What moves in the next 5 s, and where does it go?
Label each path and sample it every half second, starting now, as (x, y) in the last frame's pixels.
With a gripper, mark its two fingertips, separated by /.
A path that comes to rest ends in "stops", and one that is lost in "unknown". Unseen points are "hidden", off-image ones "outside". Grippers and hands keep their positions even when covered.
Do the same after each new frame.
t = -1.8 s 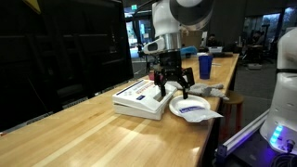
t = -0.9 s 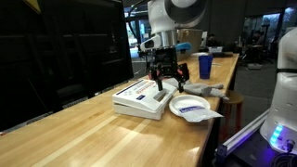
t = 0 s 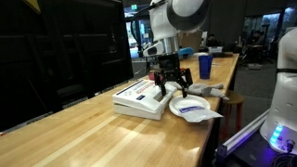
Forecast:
white first aid kit tray: (143, 103) (143, 103) (143, 103) (145, 104) (146, 104) (147, 105) stops
white paper plate: (189, 106) (189, 106) (189, 106) (190, 106) (191, 106) (193, 107) (194, 107) stops
white packet with blue label: (198, 114) (198, 114) (198, 114) (199, 114) (200, 115) (202, 115) (204, 116) stops
gripper: (165, 96)/(184, 98) (165, 98)/(183, 99) (164, 97)/(183, 99) (163, 97)/(183, 98) (165, 100)/(179, 100) (169, 101)/(173, 101) (170, 101)/(174, 101) (172, 100)/(177, 100) (172, 99)/(176, 98) (168, 96)/(172, 96) (167, 94)/(171, 94)

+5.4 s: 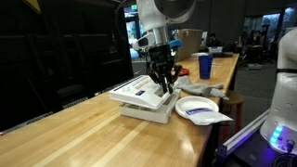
white first aid kit lid: (142, 91) (140, 92) (133, 96) (124, 101) (114, 105) (102, 111) (87, 120) (71, 127) (61, 134) (70, 141) (74, 145)
gripper: (167, 94)/(171, 93) (166, 94)/(171, 94) (159, 98)/(163, 98) (148, 101)/(153, 100) (141, 101)/(145, 100) (136, 100)/(140, 98) (128, 105)/(133, 102) (116, 111)/(122, 108) (109, 123)/(115, 121) (108, 128)/(117, 124) (102, 127)/(125, 116)

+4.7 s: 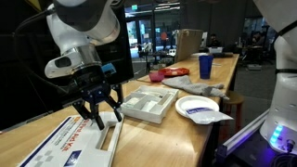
gripper: (105, 128)/(121, 121) (102, 121)/(128, 110) (111, 97)/(136, 90) (132, 92)/(155, 88) (144, 87)/(165, 84) (138, 69)/(157, 67) (138, 70)/(157, 68) (143, 77)/(163, 72) (165, 81)/(187, 74) (182, 86)/(203, 79) (187, 100)/(209, 94)

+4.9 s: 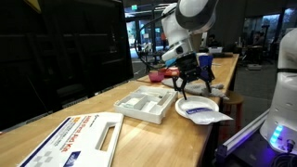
gripper: (187, 100)/(209, 93) (187, 99)/(208, 92) (178, 92)/(198, 86) (174, 95)/(194, 89) (171, 99)/(190, 91) (173, 102)/(193, 92) (176, 113)/(197, 101) (179, 117)/(201, 104) (182, 122)/(205, 108) (190, 128)/(212, 113) (199, 128)/(213, 118)

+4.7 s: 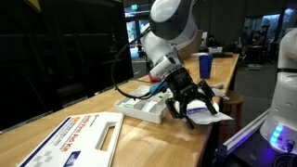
white paper plate: (197, 108) (197, 108) (197, 108) (197, 108) (194, 105) (194, 103) stops
white packet with blue label: (207, 116) (206, 114) (206, 112) (205, 109) (197, 102) (187, 93) (177, 87) (169, 85) (163, 85) (159, 85) (157, 86)
gripper: (193, 128)/(214, 114) (202, 126)/(210, 121) (205, 123)/(206, 123) (200, 112)/(200, 112) (196, 100)/(196, 100) (189, 87)/(189, 87) (180, 82)/(181, 82) (174, 81)/(174, 81) (169, 80)/(169, 80) (167, 80)/(167, 80) (165, 83)/(165, 82)

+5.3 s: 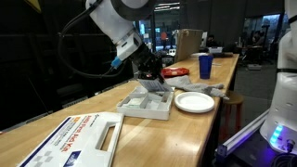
white packet with blue label: (155, 85) (152, 86) (145, 86) (144, 87) (145, 89) (147, 90) (148, 92) stops
gripper: (163, 83)/(163, 82) (158, 82)/(158, 82) (154, 82)/(154, 82) (151, 86)/(151, 86) (152, 87)/(153, 87) (155, 88)/(155, 88) (156, 93)/(159, 85) (154, 95)/(161, 81) (142, 91)/(155, 82) (139, 91)/(154, 84) (143, 92)/(158, 85)

